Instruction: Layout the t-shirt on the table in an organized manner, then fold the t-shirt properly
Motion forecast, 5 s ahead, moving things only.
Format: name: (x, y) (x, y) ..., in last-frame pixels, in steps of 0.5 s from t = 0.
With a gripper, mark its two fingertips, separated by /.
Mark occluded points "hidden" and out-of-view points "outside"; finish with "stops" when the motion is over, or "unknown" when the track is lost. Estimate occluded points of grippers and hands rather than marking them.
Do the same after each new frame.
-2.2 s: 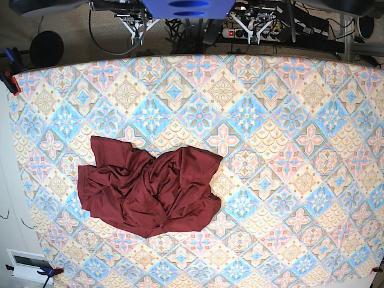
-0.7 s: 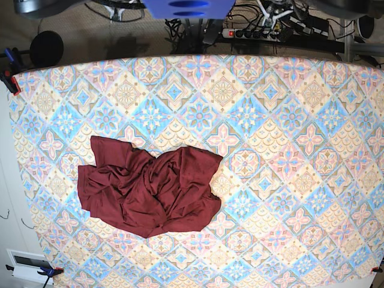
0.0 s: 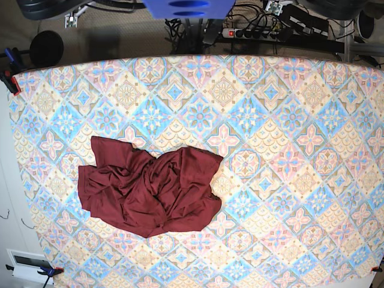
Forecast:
maroon long-sleeved t-shirt: (149, 188) (149, 188) (149, 188) (149, 188) (149, 188) (148, 189) (146, 189) (139, 183) (126, 168) (122, 163) (121, 158)
robot's left gripper: (269, 7)/(269, 7) (271, 39)/(270, 39) (269, 76)/(268, 76) (265, 119)/(265, 119) (268, 124)/(261, 122) (269, 125)/(259, 123) (269, 126)/(258, 124) (257, 128)/(247, 126) (241, 141)/(231, 139) (193, 156)/(182, 152) (169, 165)/(161, 163)
robot's right gripper: (78, 15)/(77, 15) (70, 44)/(70, 44) (82, 84)/(82, 83) (151, 122)/(148, 123) (178, 133)/(167, 134) (194, 148)/(183, 148) (169, 158)/(168, 158) (128, 128)/(127, 128) (88, 106)/(87, 106) (85, 106)/(84, 106) (81, 107)/(80, 106)

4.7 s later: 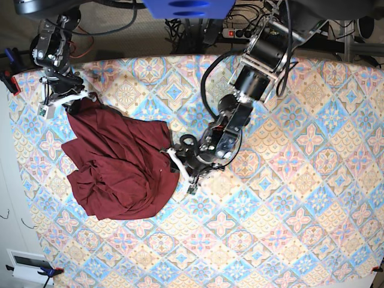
maroon long-sleeved t-shirt: (122, 163) (119, 154) (121, 146) (125, 138) (130, 130) (135, 130) (140, 129) (148, 129) (154, 130) stops
robot's left gripper: (178, 167)/(166, 163) (169, 153)/(168, 152) (201, 94)/(200, 94) (216, 65)/(215, 65) (219, 131)/(209, 129) (185, 166)/(172, 165) (186, 146)/(186, 146) (251, 109)/(251, 109) (278, 75)/(278, 75) (277, 135)/(263, 135) (234, 147)/(220, 147)
robot's right gripper: (81, 107)/(80, 106) (78, 106)/(77, 106) (68, 100)/(67, 100) (60, 104)/(59, 103) (53, 101)/(52, 100) (51, 104)/(50, 103) (52, 114)/(49, 111) (53, 110)/(50, 107) stops

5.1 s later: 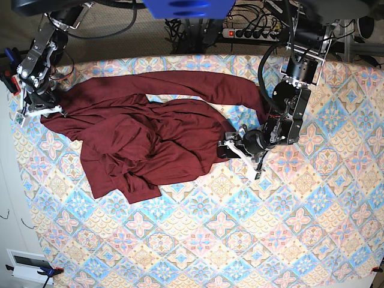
maroon long-sleeved t-shirt: (155, 131) (164, 130) (195, 129) (219, 129) (219, 129) (219, 129) (220, 129) (223, 130) (227, 131) stops
robot's left gripper: (232, 146)/(218, 146) (284, 143)/(283, 144) (337, 112)/(337, 112) (327, 121)/(320, 123) (334, 164)/(314, 171) (274, 182)/(255, 187) (266, 181)/(264, 181) (328, 196)/(328, 196) outside (374, 216)/(372, 217) (348, 219)/(346, 221)
robot's right gripper: (55, 111)/(49, 107) (55, 112)/(50, 107) (88, 116)/(81, 113) (113, 137)/(101, 135) (131, 147)/(118, 146) (125, 148)/(112, 148) (125, 149)/(112, 148) (125, 149)/(112, 148) (135, 146)/(121, 146) (156, 141)/(143, 146) (176, 161)/(162, 171)

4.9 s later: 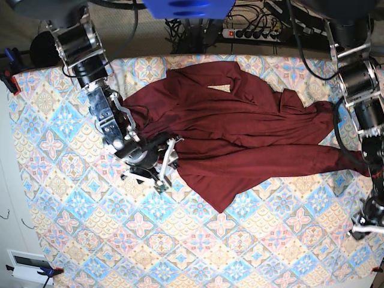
maroon long-sleeved t-shirt: (228, 131) (228, 131) (228, 131) (219, 135) (209, 141) (202, 146) (197, 151) (196, 150) (194, 149) (192, 141) (188, 132)
robot's left gripper: (353, 234)/(351, 236) (318, 172)/(315, 172) (297, 133)/(295, 134) (296, 131)/(294, 132) (296, 131)/(294, 131) (299, 140)/(296, 140) (279, 132)/(277, 132) (285, 114)/(284, 114) (284, 89)/(283, 88) (278, 61)/(277, 61) (268, 3)/(267, 3)
robot's right gripper: (174, 159)/(160, 167) (180, 157)/(169, 169) (169, 155)/(165, 160) (137, 192)/(137, 192) (104, 189)/(104, 189) (90, 192)/(83, 195) (110, 139)/(104, 145) (130, 122)/(124, 128) (117, 113)/(113, 117) (90, 101)/(86, 105) (83, 100)/(79, 103)

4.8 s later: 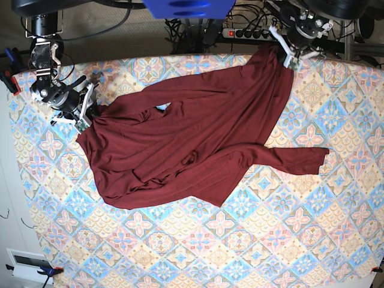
maroon long-sleeved t-shirt: (190, 134) (184, 129) (182, 126) (180, 124) (179, 125) (178, 127) (177, 128) (177, 128) (178, 129) (183, 131) (190, 134)
robot's left gripper: (276, 33)/(276, 33) (284, 52)/(283, 52) (298, 128)/(298, 128) (297, 145)/(290, 148) (299, 147)/(292, 154) (261, 196)/(261, 196) (279, 276)/(276, 279) (247, 201)/(231, 205) (240, 177)/(223, 176) (249, 174)/(248, 174) (315, 166)/(314, 166)
robot's right gripper: (86, 99)/(82, 103) (68, 98)/(64, 100) (56, 92)/(52, 95) (56, 92)/(52, 95) (57, 92)/(53, 95) (58, 94)/(54, 97) (67, 93)/(63, 96) stops

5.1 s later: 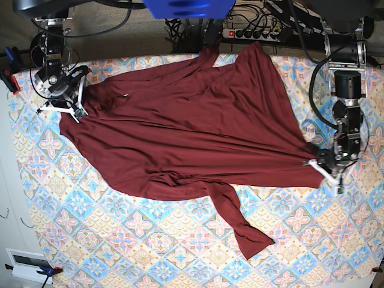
maroon long-sleeved t-shirt: (193, 134) (207, 136) (207, 136) (207, 136) (207, 136) (207, 136) (207, 136) (196, 143) (184, 150) (175, 154) (173, 154)
robot's left gripper: (323, 165)/(322, 165) (335, 161)/(335, 161) (315, 154)/(312, 155) (313, 146)/(308, 149) (318, 144)/(312, 147) (318, 144)/(312, 147) (317, 145)/(311, 147) (312, 150)/(304, 151) (311, 149)/(304, 150) (293, 129)/(285, 128) (268, 121)/(260, 120)
robot's right gripper: (68, 94)/(64, 98) (70, 109)/(65, 113) (107, 161)/(99, 169) (136, 177)/(129, 184) (151, 185)/(145, 193) (157, 180)/(146, 190) (155, 177)/(145, 186) (124, 192)/(123, 193) (77, 219)/(69, 219) (85, 196)/(68, 198) (75, 157)/(61, 160)

